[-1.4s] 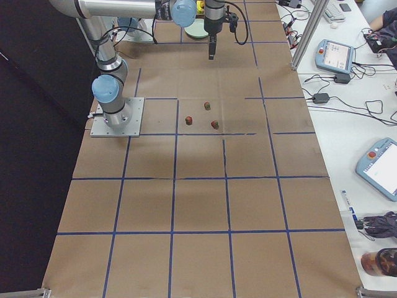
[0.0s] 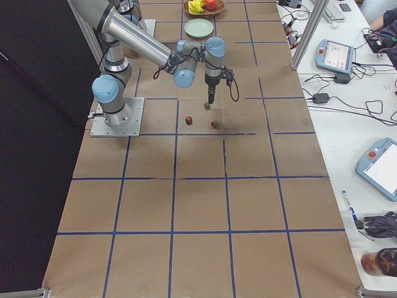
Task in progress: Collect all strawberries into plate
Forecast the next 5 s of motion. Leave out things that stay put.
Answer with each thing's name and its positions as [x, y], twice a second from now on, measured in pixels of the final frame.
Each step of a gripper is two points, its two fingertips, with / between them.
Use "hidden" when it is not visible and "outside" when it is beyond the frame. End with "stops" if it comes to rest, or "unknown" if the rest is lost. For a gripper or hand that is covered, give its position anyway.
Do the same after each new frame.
small red strawberry: [207, 106] [207, 106] [207, 106] [207, 106] [207, 104] [210, 101] [213, 85] [214, 67] stops
robot's left gripper: outside/[192, 2] outside outside outside outside/[196, 1] outside/[196, 1] outside/[196, 2] outside/[196, 4] outside/[195, 7] [194, 2]/[194, 10] [194, 9]/[194, 16]
robot's right gripper: [211, 90]/[210, 102] [212, 95]/[211, 108] [209, 96]/[209, 108] [207, 97]/[206, 108] [208, 100]/[207, 106] [209, 100]/[209, 105] [216, 83]/[216, 88] [214, 62]/[214, 66] [214, 59]/[213, 62] [217, 60]/[216, 66] [221, 57]/[219, 67]

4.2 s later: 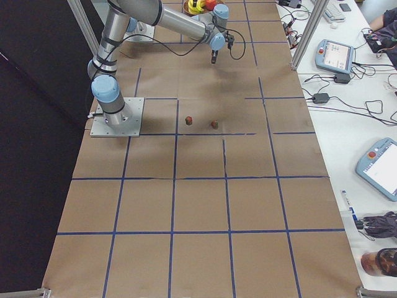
small red strawberry: [213, 62] [215, 64] hidden hidden hidden hidden hidden [215, 64] [214, 61] [209, 47] [207, 39]
small red strawberry: [189, 120] [189, 120] [189, 120] [189, 120] [189, 120] [189, 120] [189, 120] [189, 120] [189, 120] [189, 120] [194, 112]
robot's left gripper: [195, 0]/[195, 8] [193, 4]/[193, 12] [196, 14]/[196, 21] [208, 32]/[207, 39] [214, 45]/[215, 53] [216, 56]/[217, 63] [215, 58]/[216, 65] [214, 60]/[215, 66] [214, 62]/[215, 65] [214, 50]/[214, 54] [205, 32]/[204, 36]
robot's right gripper: [214, 60]/[214, 64] [219, 57]/[217, 66] [221, 60]/[220, 71] [212, 80]/[212, 93] [203, 103]/[204, 117] [189, 109]/[189, 123] [189, 111]/[189, 125] [191, 115]/[191, 127] [190, 118]/[190, 125] [190, 118]/[190, 124] [193, 117]/[193, 122]

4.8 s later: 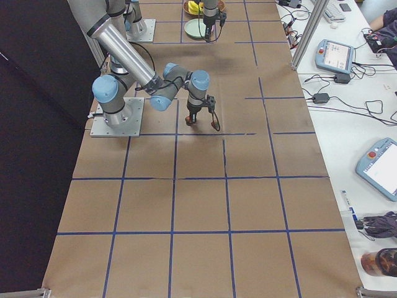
small red strawberry: [207, 39] hidden hidden hidden hidden hidden hidden [195, 29] stops
small red strawberry: [189, 119] [199, 104] [210, 88] [212, 79] [212, 72] [212, 66] [212, 66] hidden hidden [212, 66] [212, 66]
robot's left gripper: [210, 41]/[209, 44] [200, 27]/[199, 31] [196, 25]/[195, 28] [197, 23]/[194, 28] [198, 22]/[194, 29] [198, 27]/[195, 33] [199, 30]/[197, 35] [202, 35]/[202, 41] [210, 42]/[210, 48] [213, 54]/[215, 61] [213, 60]/[216, 67]
robot's right gripper: [190, 118]/[190, 123] [200, 112]/[200, 116] [214, 86]/[215, 90] [214, 65]/[214, 68] [214, 63]/[213, 66] [215, 62]/[214, 68] [221, 57]/[220, 68] [224, 75]/[223, 86] [219, 103]/[220, 116] [218, 117]/[219, 130] [216, 118]/[217, 130]

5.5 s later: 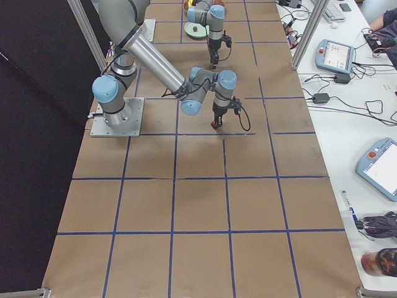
small red strawberry: [212, 66] [213, 58] hidden hidden hidden hidden hidden [190, 30] stops
small red strawberry: [215, 125] [217, 119] [217, 103] [216, 82] [214, 71] [213, 66] stops
robot's left gripper: [212, 63]/[214, 68] [213, 62]/[214, 65] [211, 41]/[210, 44] [202, 28]/[200, 31] [199, 27]/[197, 30] [201, 24]/[197, 31] [201, 28]/[199, 35] [206, 33]/[205, 40] [213, 51]/[212, 59] [217, 62]/[214, 70] [215, 63]/[212, 71]
robot's right gripper: [215, 123]/[215, 128] [218, 119]/[218, 124] [222, 102]/[222, 106] [217, 75]/[216, 79] [214, 64]/[214, 68] [215, 63]/[214, 68] [223, 52]/[221, 63] [226, 47]/[225, 58] [214, 47]/[214, 59] [210, 44]/[210, 57] [212, 44]/[212, 56]

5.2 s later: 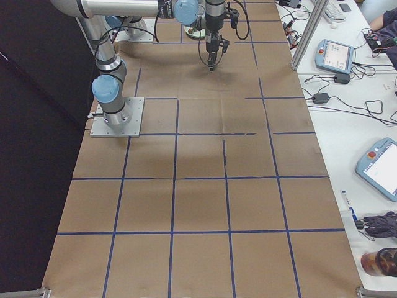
small red strawberry: [212, 68] hidden hidden hidden [202, 29] stops
robot's left gripper: [214, 65]/[212, 71] [216, 63]/[215, 66] [215, 39]/[213, 42] [203, 26]/[201, 28] [201, 25]/[199, 28] [204, 21]/[200, 28] [206, 17]/[204, 23] [203, 2]/[202, 9] outside/[198, 4] outside/[196, 6] outside/[195, 7]

